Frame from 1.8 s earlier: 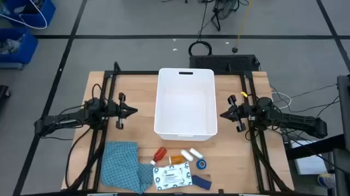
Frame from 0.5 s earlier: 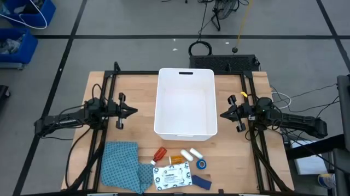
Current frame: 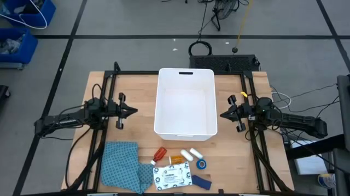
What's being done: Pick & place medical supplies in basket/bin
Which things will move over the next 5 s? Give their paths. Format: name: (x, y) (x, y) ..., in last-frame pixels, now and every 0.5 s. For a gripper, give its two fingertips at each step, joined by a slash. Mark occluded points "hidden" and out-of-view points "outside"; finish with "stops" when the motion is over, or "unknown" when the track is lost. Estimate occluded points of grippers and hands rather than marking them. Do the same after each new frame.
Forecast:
robot's right gripper: (220, 115)/(220, 115) (220, 115)/(220, 115) (220, 115)/(220, 115) (220, 115)/(220, 115) (220, 115)/(220, 115) (228, 115)/(228, 114) (231, 126)/(231, 125) (226, 141)/(226, 141) (218, 164)/(218, 164) (211, 173)/(210, 170) (207, 174)/(204, 161)

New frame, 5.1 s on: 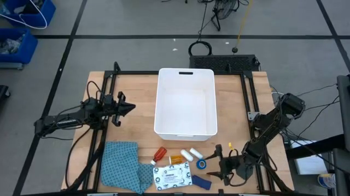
blue tape roll: (201, 164) (201, 164) (201, 164) (201, 164) (201, 165) (202, 163) (211, 162) (219, 154) (223, 136) (221, 121) (215, 109)
robot's right gripper: (206, 173)/(204, 160) (204, 170)/(202, 157) (202, 171)/(200, 158) (201, 172)/(199, 160) (199, 169)/(198, 163) (201, 168)/(200, 162) (211, 167)/(209, 160) (222, 159)/(219, 152) (225, 137)/(224, 130) (223, 122)/(224, 116) (216, 112)/(217, 105)

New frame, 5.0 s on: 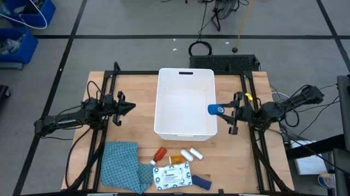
blue tape roll: (215, 109) (201, 95) (192, 89) (188, 89) hidden hidden hidden hidden hidden hidden hidden
robot's right gripper: (216, 112)/(217, 105) (202, 96)/(202, 90) (186, 90)/(187, 84) (183, 92)/(183, 88) (185, 100)/(185, 95) (187, 106)/(186, 101) (189, 109)/(188, 105) (190, 109)/(189, 103) (191, 108)/(190, 101) (191, 108)/(190, 101) (191, 103)/(190, 96)

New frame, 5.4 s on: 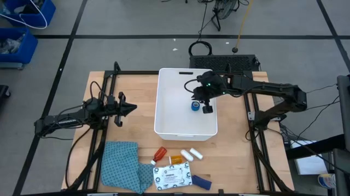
robot's left gripper: (137, 106)/(137, 107) (137, 106)/(137, 107) (137, 106)/(137, 107) (137, 106)/(137, 107) (137, 106)/(137, 107) (137, 106)/(137, 107) (138, 107)/(138, 108) (138, 107)/(138, 108) (128, 104)/(128, 105) (145, 107)/(145, 109) (159, 126)/(159, 127)
robot's right gripper: (192, 99)/(192, 98) (193, 98)/(193, 98) (218, 87)/(218, 87) (244, 81)/(244, 81) (237, 95)/(237, 95) (225, 100)/(225, 100) (220, 106)/(220, 106) stops

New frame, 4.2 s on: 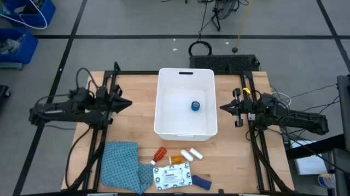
robot's left gripper: (134, 102)/(133, 103) (152, 114)/(152, 115) (162, 135)/(162, 136) (169, 156)/(169, 158) (167, 159)/(167, 160) (162, 157)/(162, 158) (157, 148)/(162, 158) (156, 148)/(162, 159) (158, 145)/(164, 157) (158, 147)/(164, 159) (159, 150)/(162, 158)

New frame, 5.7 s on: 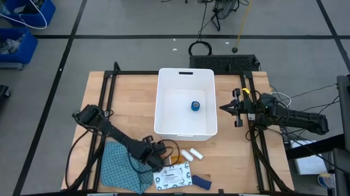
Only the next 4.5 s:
red bottle with white cap: hidden hidden hidden (149, 135) (131, 111) (122, 99) (130, 100) (144, 90) (163, 79) (181, 77)
robot's left gripper: (158, 150)/(160, 156) (164, 152)/(165, 160) (163, 151)/(164, 159) (151, 124)/(153, 133) (128, 95)/(132, 103) (123, 92)/(127, 99) (133, 97)/(135, 105) (145, 84)/(147, 91) (166, 74)/(167, 81) (184, 73)/(185, 80)

